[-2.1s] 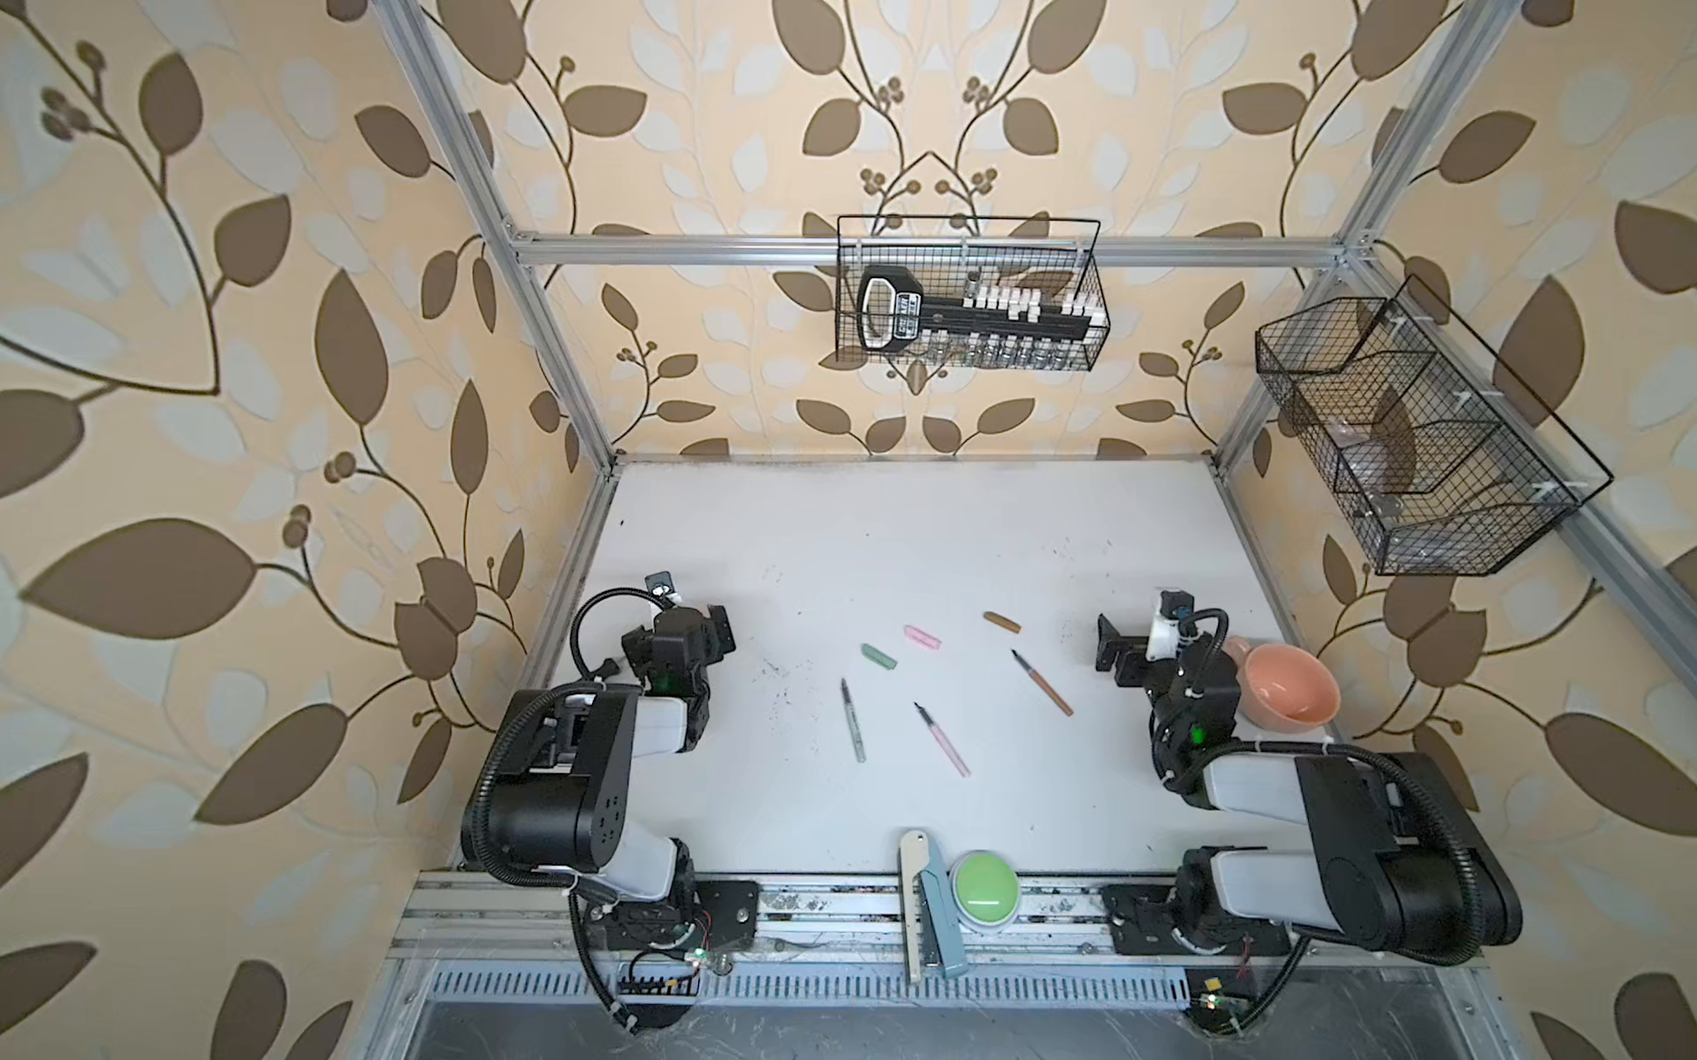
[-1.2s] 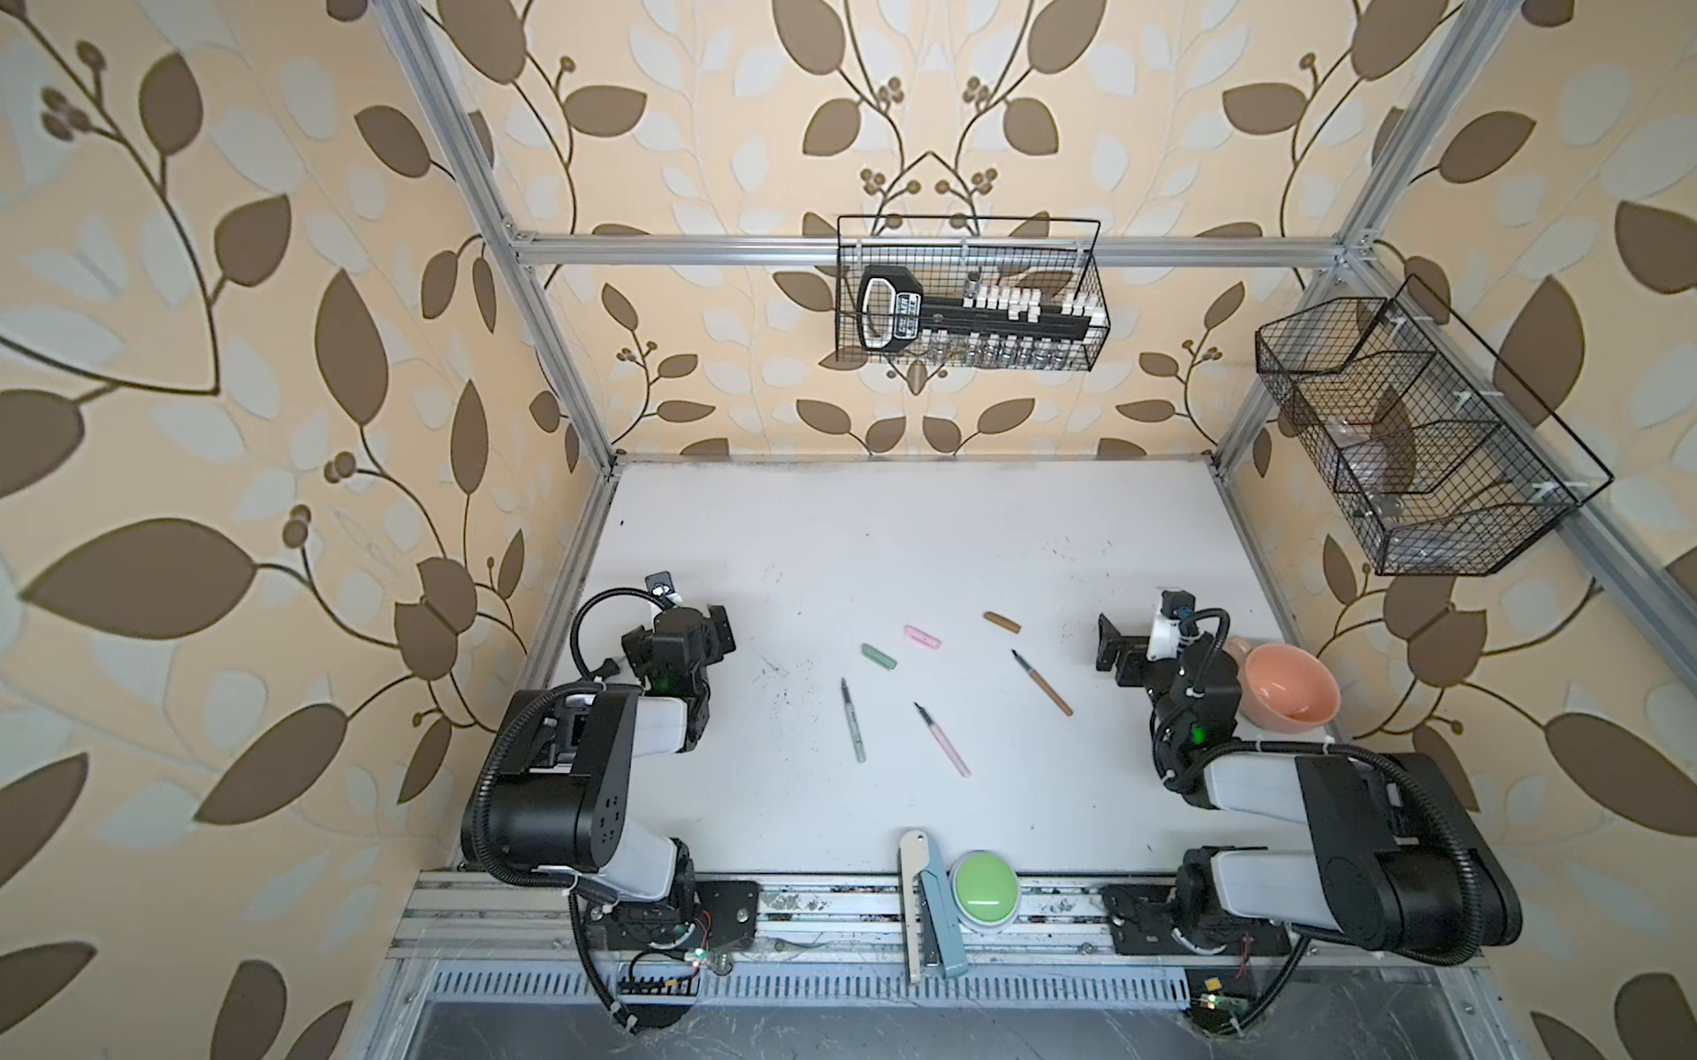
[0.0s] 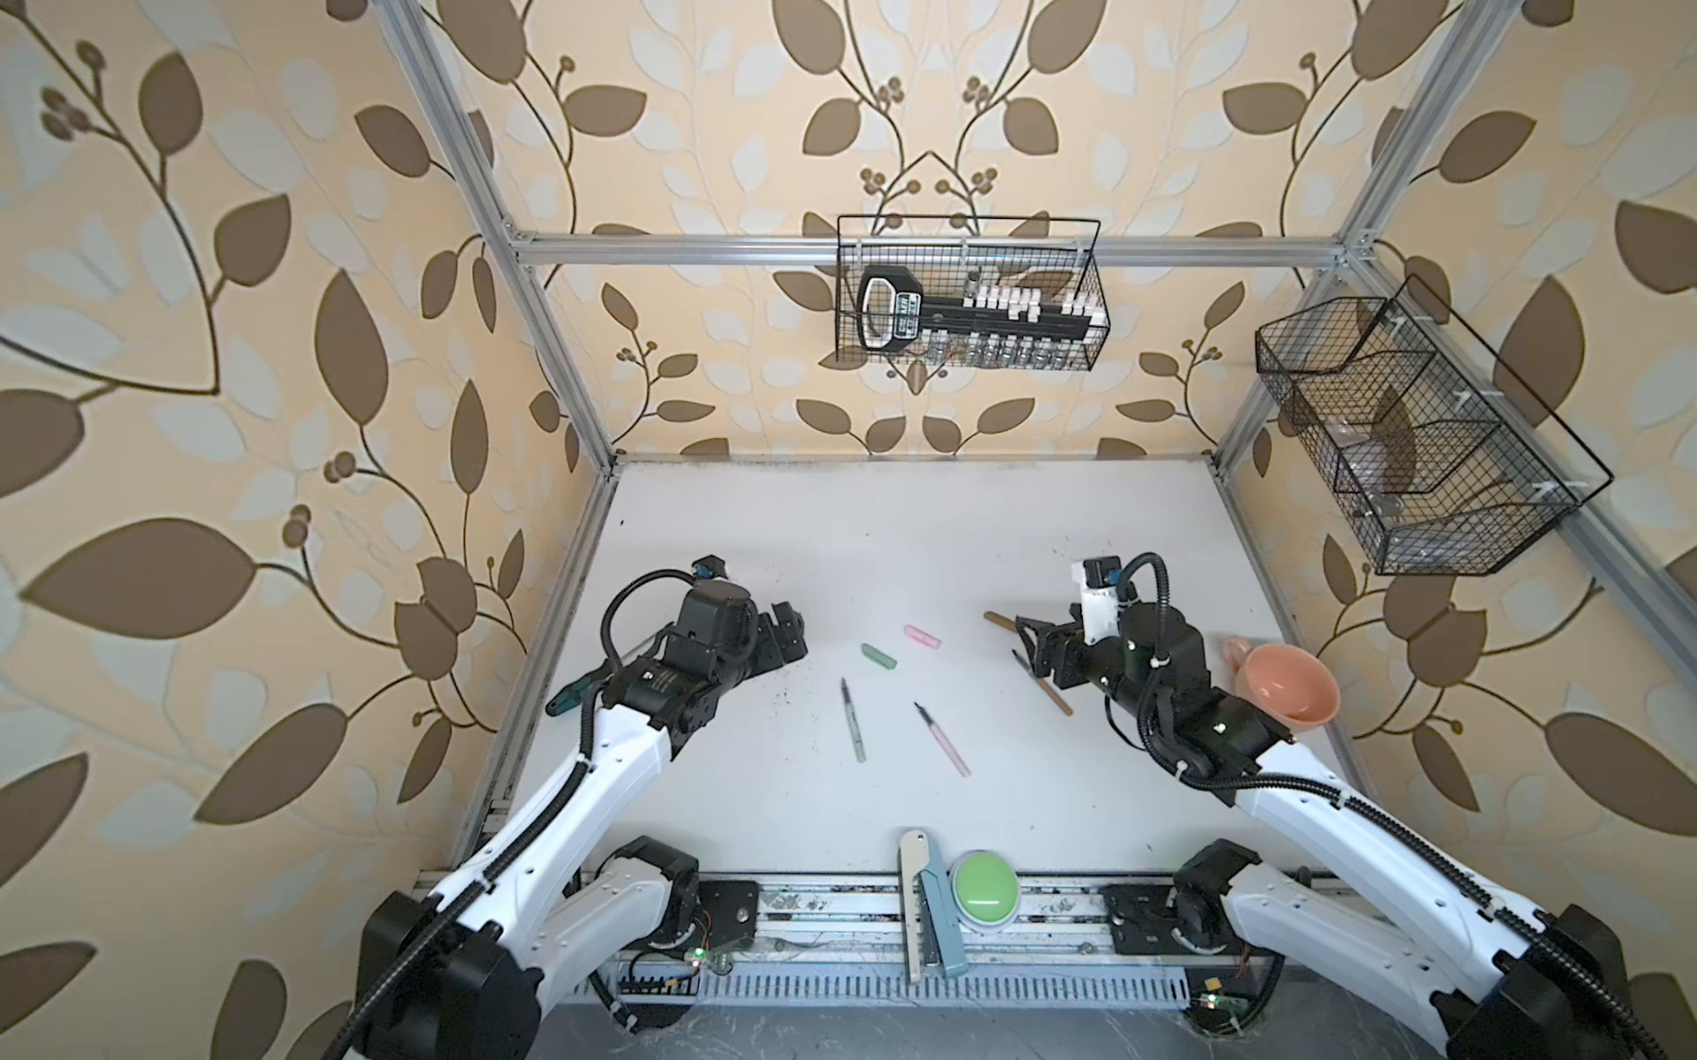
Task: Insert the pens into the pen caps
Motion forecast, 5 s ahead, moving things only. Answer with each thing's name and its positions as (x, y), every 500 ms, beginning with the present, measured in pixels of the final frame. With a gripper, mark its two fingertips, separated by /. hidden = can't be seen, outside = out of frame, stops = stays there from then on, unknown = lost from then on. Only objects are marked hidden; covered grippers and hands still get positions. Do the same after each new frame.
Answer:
green pen: (851, 721) (851, 721) (851, 721) (851, 721) (852, 721) (863, 708) (895, 681) (942, 668) stops
robot's left gripper: (733, 644)/(796, 621) (785, 713)/(847, 700) (820, 720)/(861, 712) (837, 727)/(867, 721) (851, 725)/(862, 723) (855, 722)/(861, 722) (900, 669)/(906, 670) (943, 675)/(948, 677) (946, 675)/(951, 677) (946, 674)/(951, 676) (932, 671)/(958, 682)
robot's right gripper: (1019, 621)/(1070, 609) (1020, 679)/(1062, 670) (1025, 704)/(1063, 699) (1021, 702)/(1057, 698) (1019, 702)/(1053, 698) (1016, 702)/(1051, 699) (993, 679)/(1021, 676) (960, 653)/(981, 649) (944, 652)/(962, 649) (941, 642)/(951, 642) (947, 631)/(949, 632)

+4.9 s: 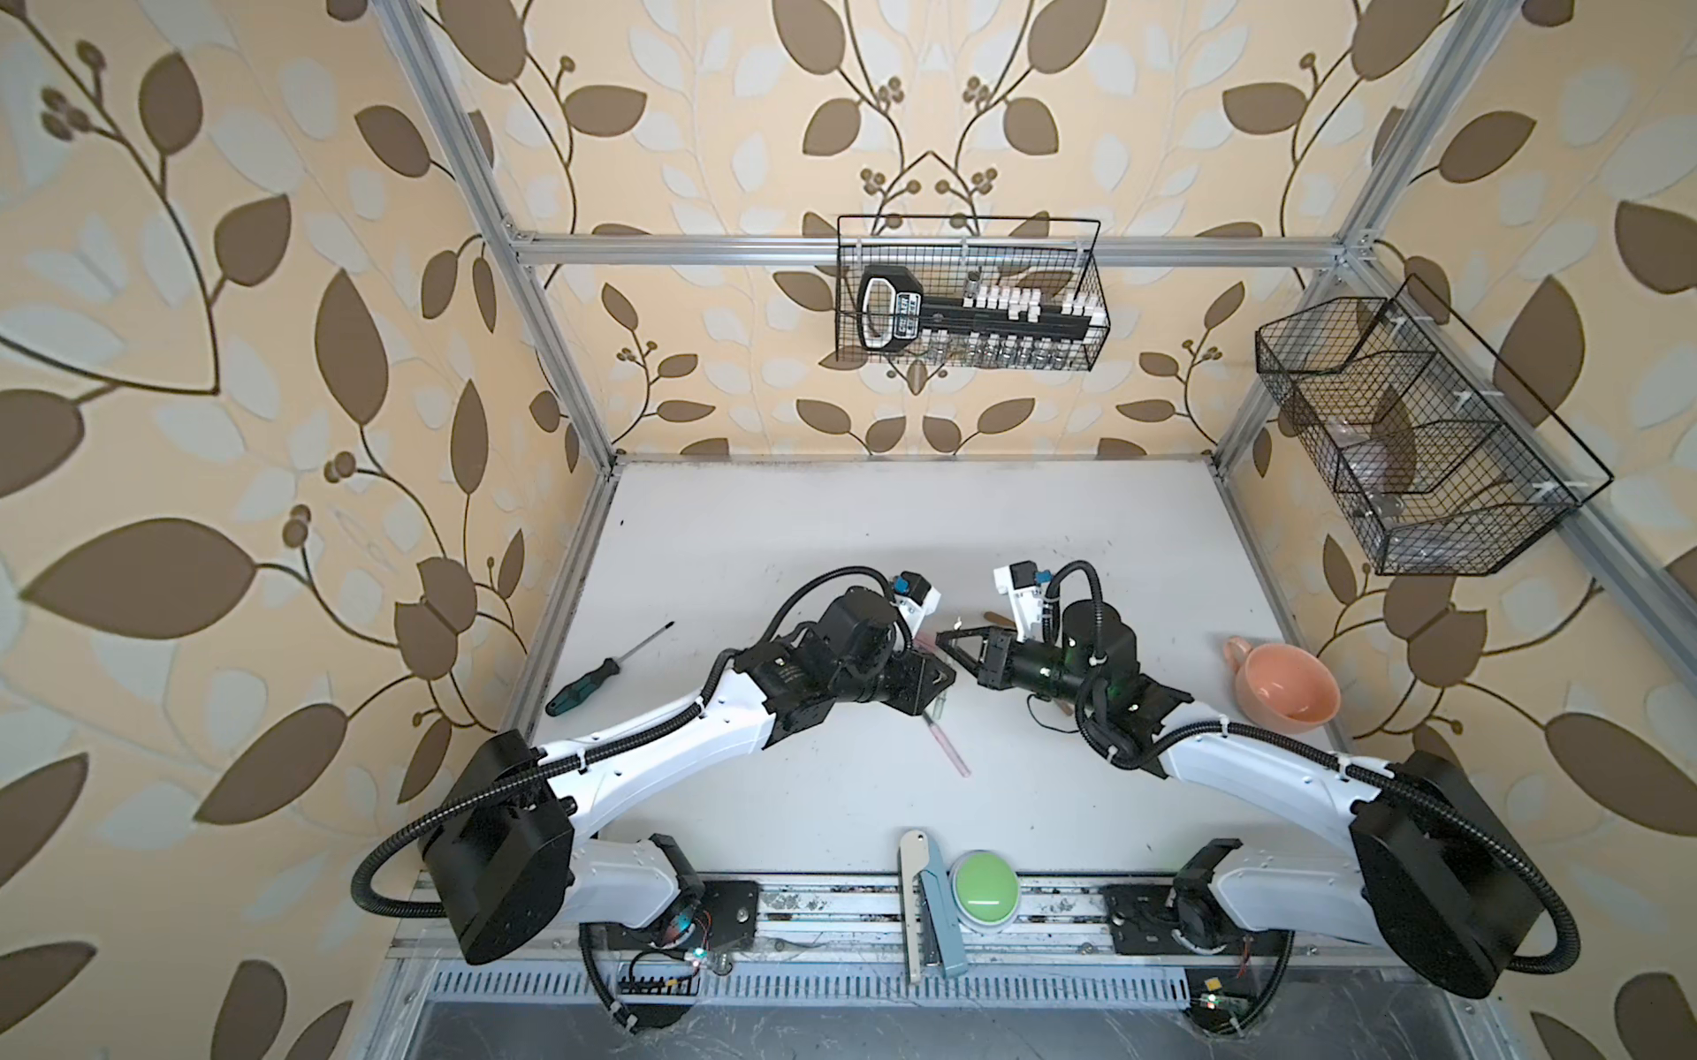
green pen: (944, 665) (978, 633) (971, 644) (965, 644) (963, 644) (952, 649) (877, 636) (856, 647) (834, 656) (820, 655) (817, 656)
robot's left gripper: (941, 672)/(955, 678) (939, 670)/(967, 683) (949, 674)/(970, 684) (953, 678)/(968, 685) (955, 686)/(965, 690) (947, 687)/(953, 690) (875, 670)/(882, 674) (855, 691)/(861, 695) (837, 696)/(844, 700) (825, 698)/(832, 701) (822, 700)/(829, 704)
robot's right gripper: (940, 638)/(942, 638) (969, 613)/(970, 613) (960, 625)/(961, 625) (955, 624)/(956, 624) (954, 623)/(955, 624) (953, 623)/(960, 622) (971, 610)/(990, 602) (896, 634)/(917, 621) (871, 648)/(890, 633) (867, 656)/(891, 639) (868, 670)/(892, 649)

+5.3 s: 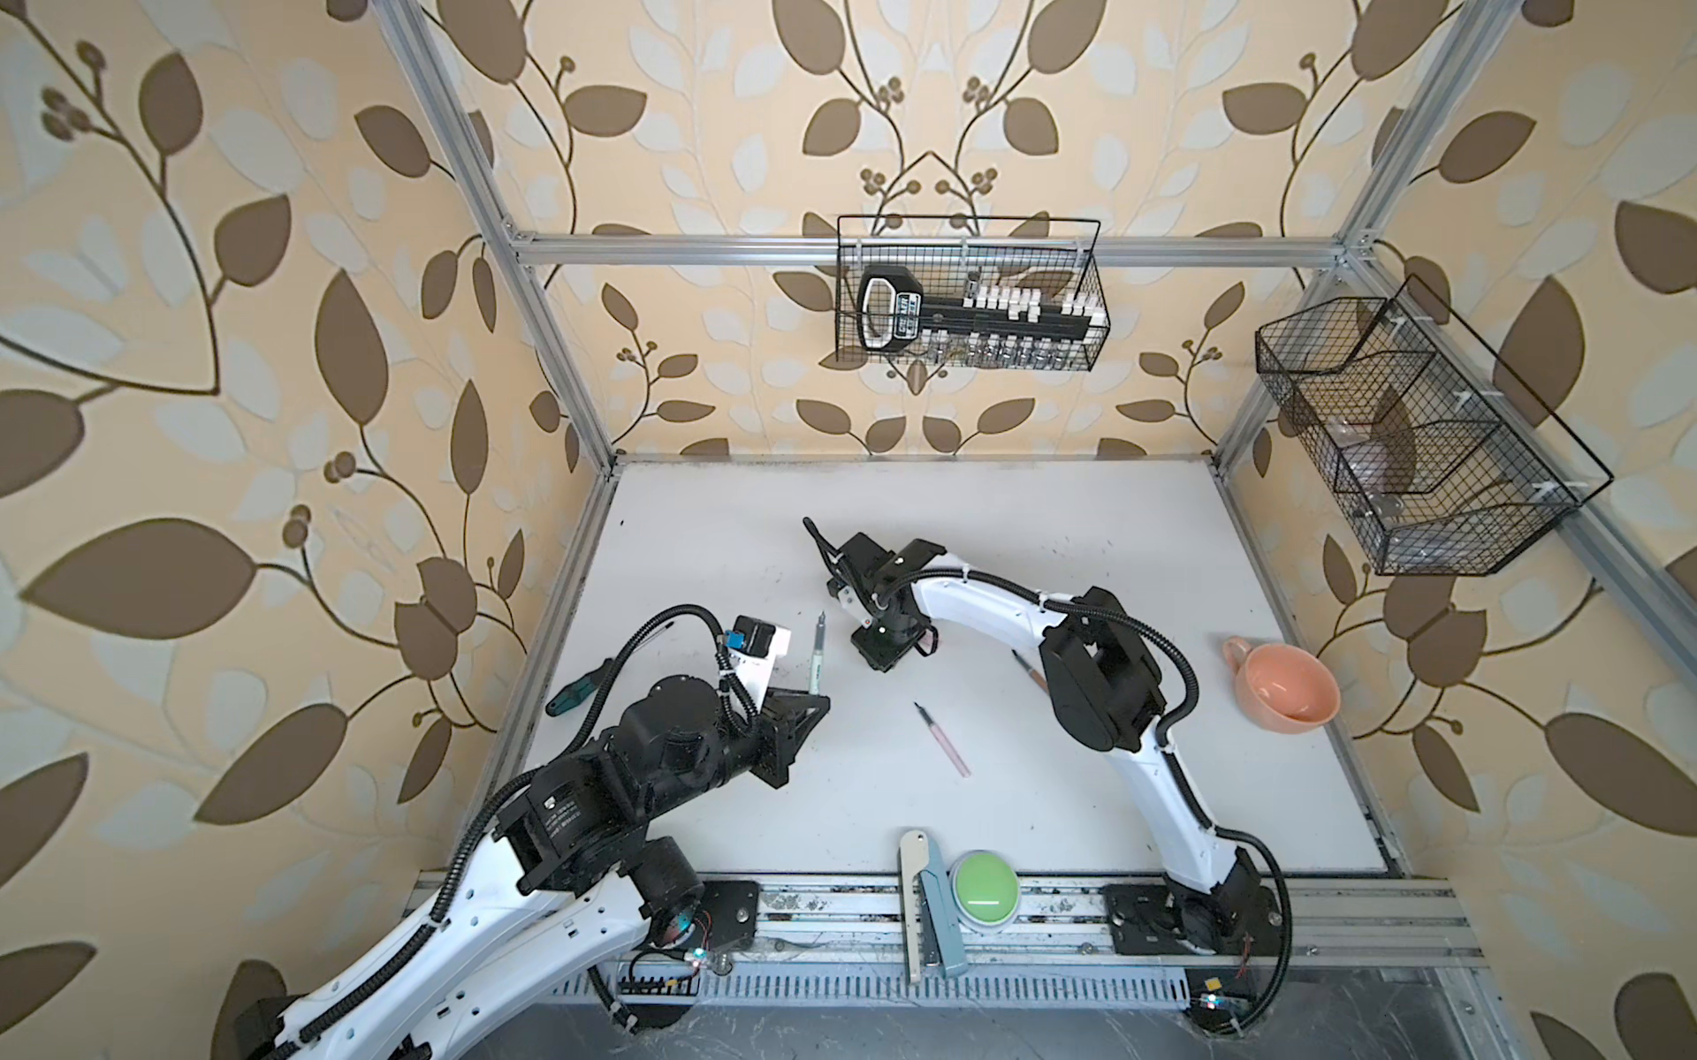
green pen: (817, 657) (819, 657) (825, 660) (851, 658) (872, 655) (899, 655) (925, 661) (937, 665) (940, 665) (941, 657) (946, 647)
green pen cap: (878, 655) (878, 655) (891, 639) (917, 608) (923, 586) (943, 579) (958, 566) (973, 564) (968, 574) (987, 570) (999, 566)
robot's left gripper: (821, 700)/(828, 703) (821, 700)/(828, 703) (826, 701)/(833, 704) (848, 700)/(855, 703) (866, 699)/(873, 702) (894, 696)/(900, 698) (921, 702)/(927, 706) (930, 706)/(936, 711) (934, 702)/(939, 706) (929, 688)/(934, 694) (943, 670)/(948, 676)
robot's right gripper: (874, 664)/(892, 648) (882, 660)/(890, 653) (899, 657)/(904, 653) (918, 613)/(922, 613) (922, 593)/(924, 593) (942, 590)/(944, 590) (954, 574)/(955, 574) (975, 568)/(976, 568) (966, 585)/(967, 585) (989, 575)/(991, 575) (995, 577)/(997, 576)

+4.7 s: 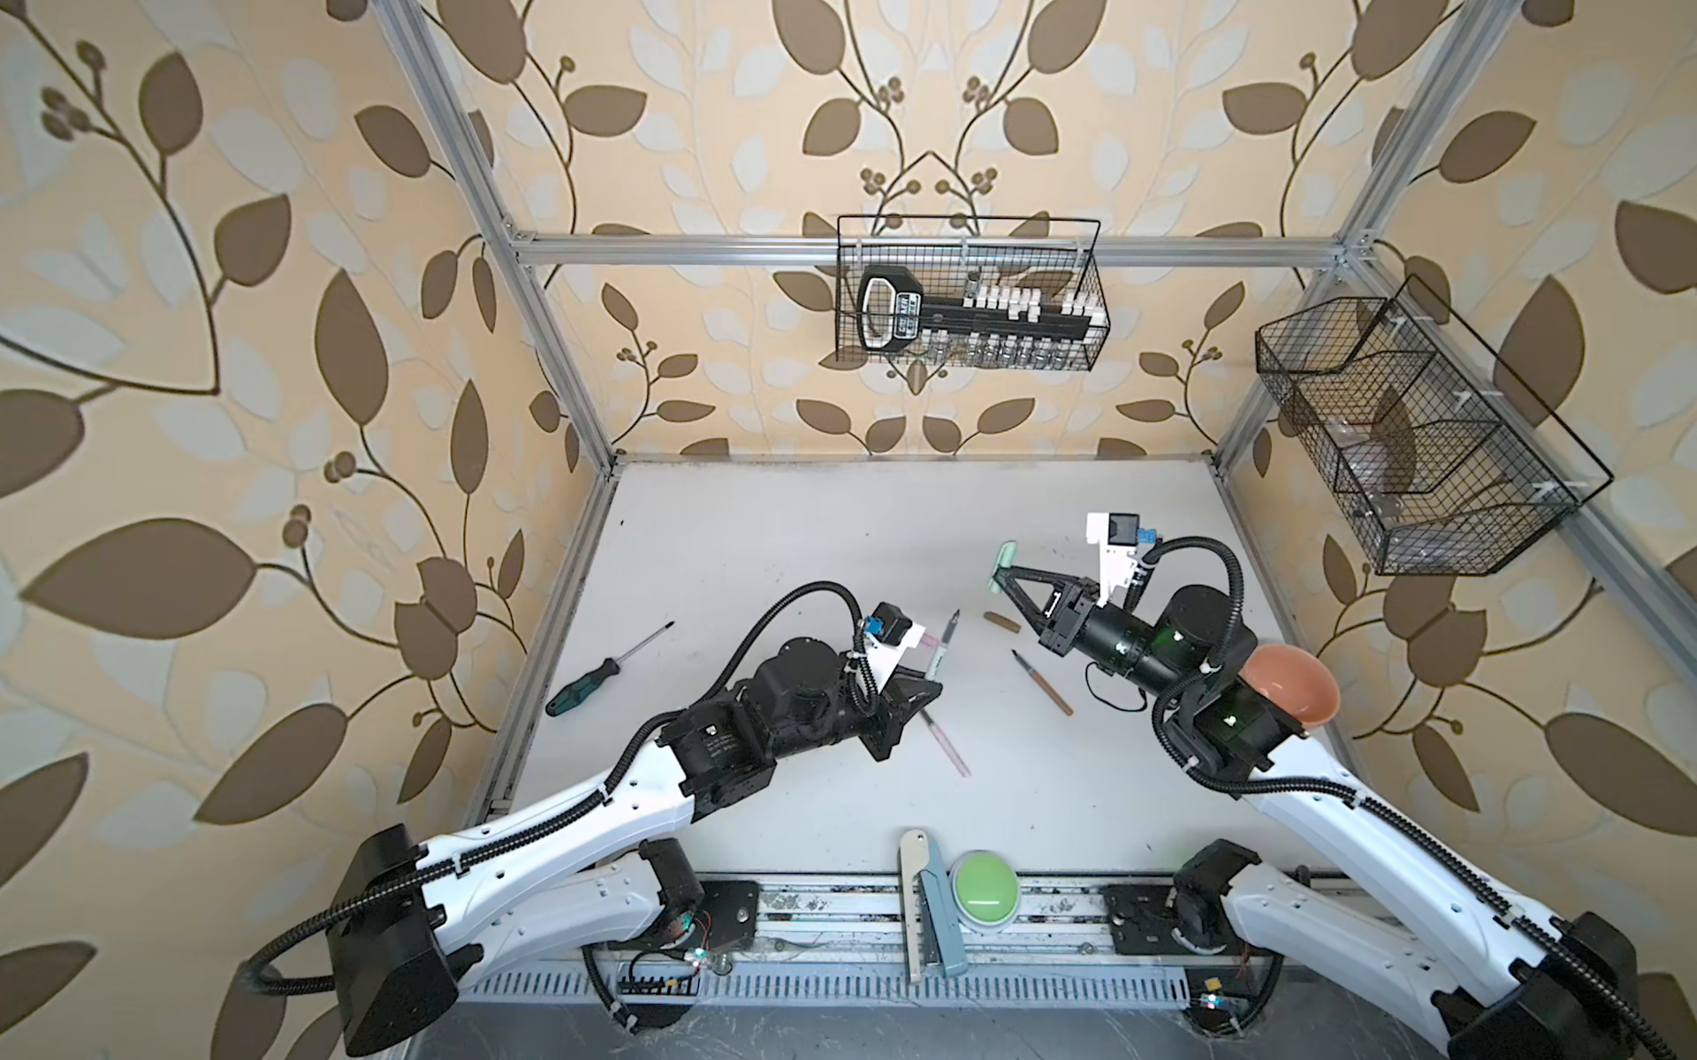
robot's left gripper: (933, 682)/(938, 688) (944, 671)/(949, 678) (949, 678)/(954, 684) (957, 692)/(961, 698) stops
robot's right gripper: (999, 573)/(1001, 572) (993, 578)/(995, 576) (987, 572)/(989, 571) (999, 566)/(1001, 564) (996, 573)/(998, 572) (984, 579)/(986, 579) (994, 571)/(996, 571) (983, 584)/(985, 583) (984, 592)/(985, 592) stops

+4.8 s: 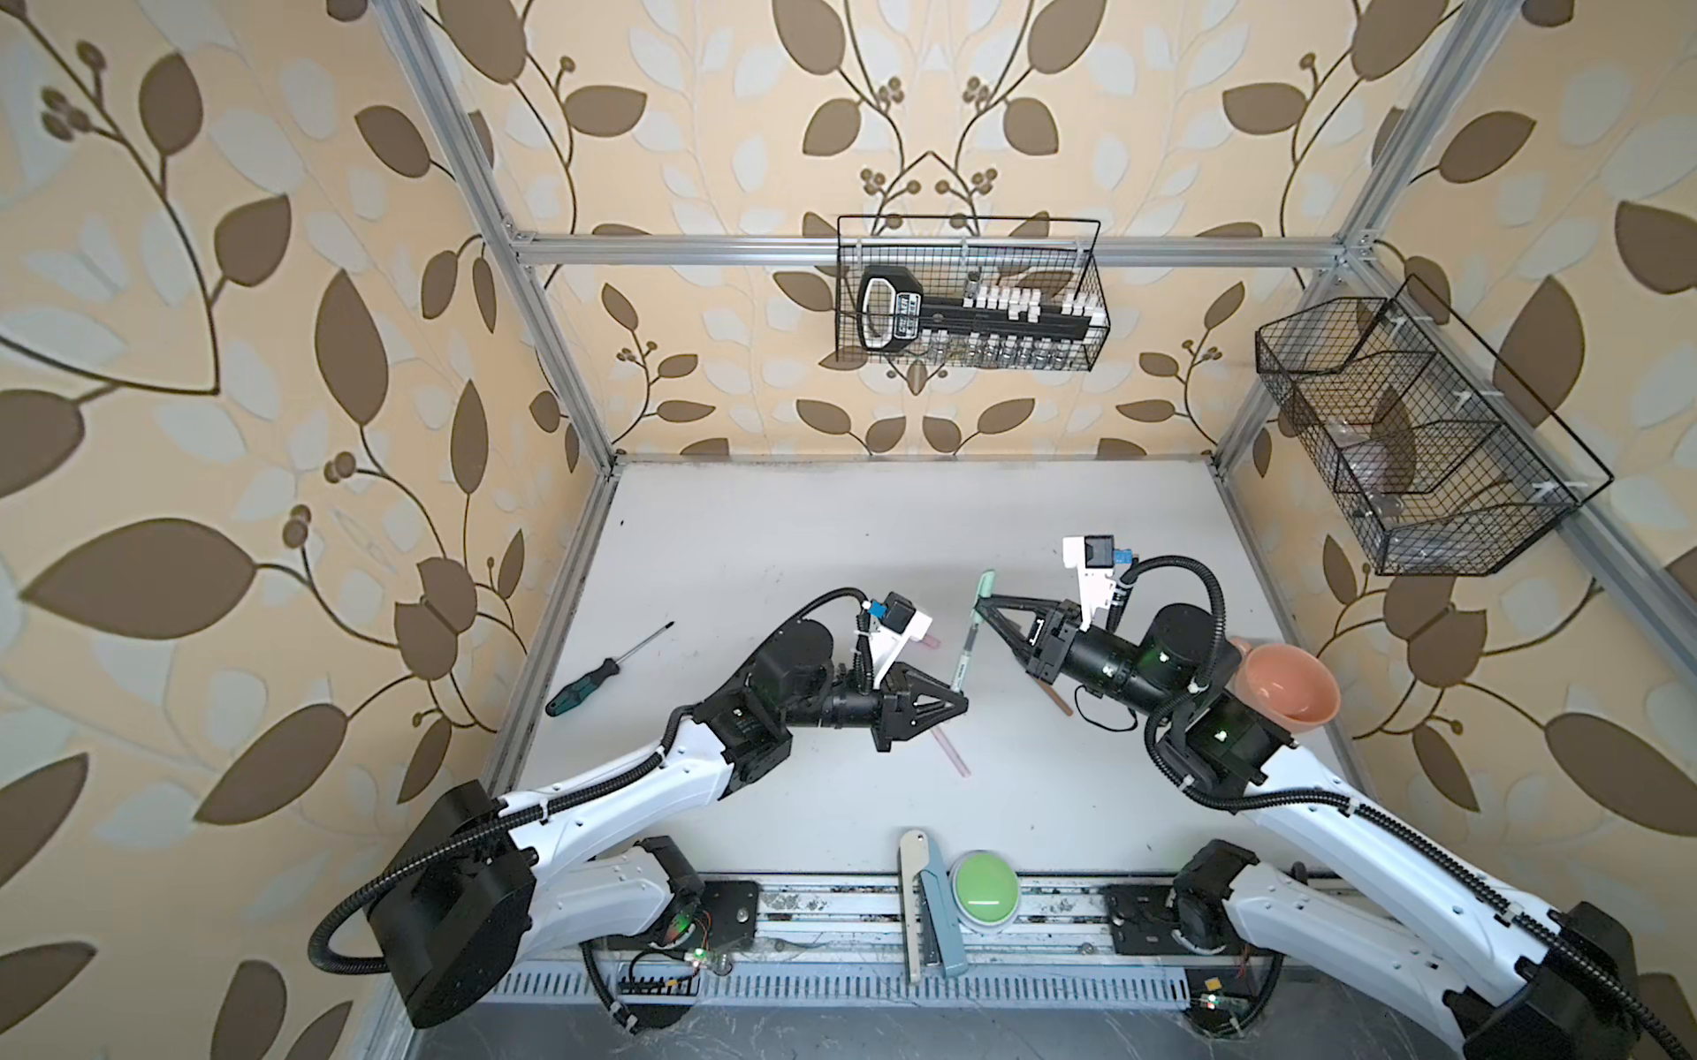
robot's left gripper: (963, 698)/(965, 703) (963, 696)/(966, 700) (961, 695)/(964, 700) (961, 692)/(963, 697) (958, 693)/(961, 698) (960, 680)/(963, 685) (962, 684)/(965, 689) (963, 687)/(966, 692) (963, 689)/(967, 694) (963, 688)/(967, 692) (955, 663)/(958, 668)

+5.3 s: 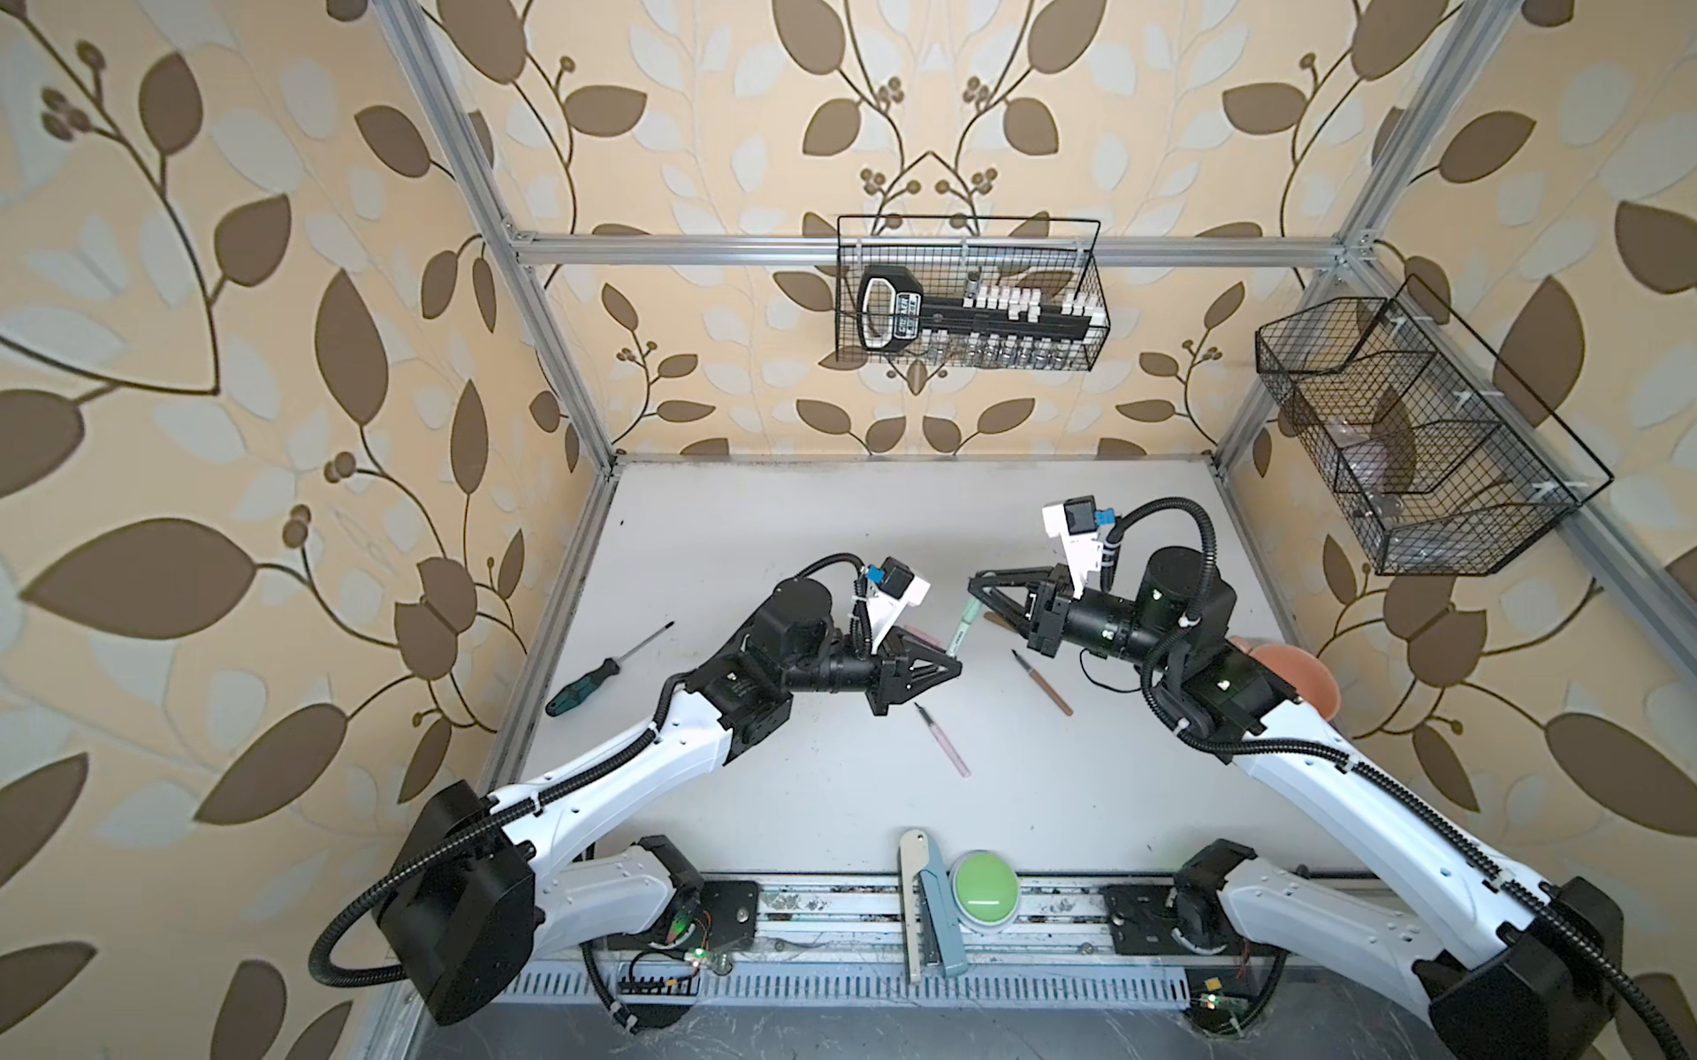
green pen: (965, 625) (962, 619) (939, 569) (921, 542) (924, 586) (936, 601) (962, 573) (1048, 581) (1092, 593) (1112, 601) (1114, 604)
green pen cap: (976, 607) (972, 602) (945, 546) (924, 513) (928, 557) (942, 568) (969, 532) (1047, 543) (1086, 558) (1104, 570) (1106, 575)
robot's left gripper: (953, 655)/(956, 659) (948, 647)/(950, 651) (945, 641)/(948, 645) (924, 616)/(927, 618) (927, 647)/(931, 650) (923, 657)/(927, 660) (903, 655)/(933, 674) (832, 665)/(890, 678) (780, 672)/(847, 677) (775, 666)/(844, 670) (768, 660)/(838, 661)
robot's right gripper: (971, 588)/(973, 585) (967, 585)/(970, 583) (967, 583)/(971, 581) (1000, 608)/(1013, 591) (932, 636)/(945, 620) (908, 632)/(915, 625) (933, 582)/(934, 581) (1047, 574)/(1051, 574) (1087, 589)/(1091, 588) (1109, 595)/(1114, 594) (1101, 600)/(1118, 599)

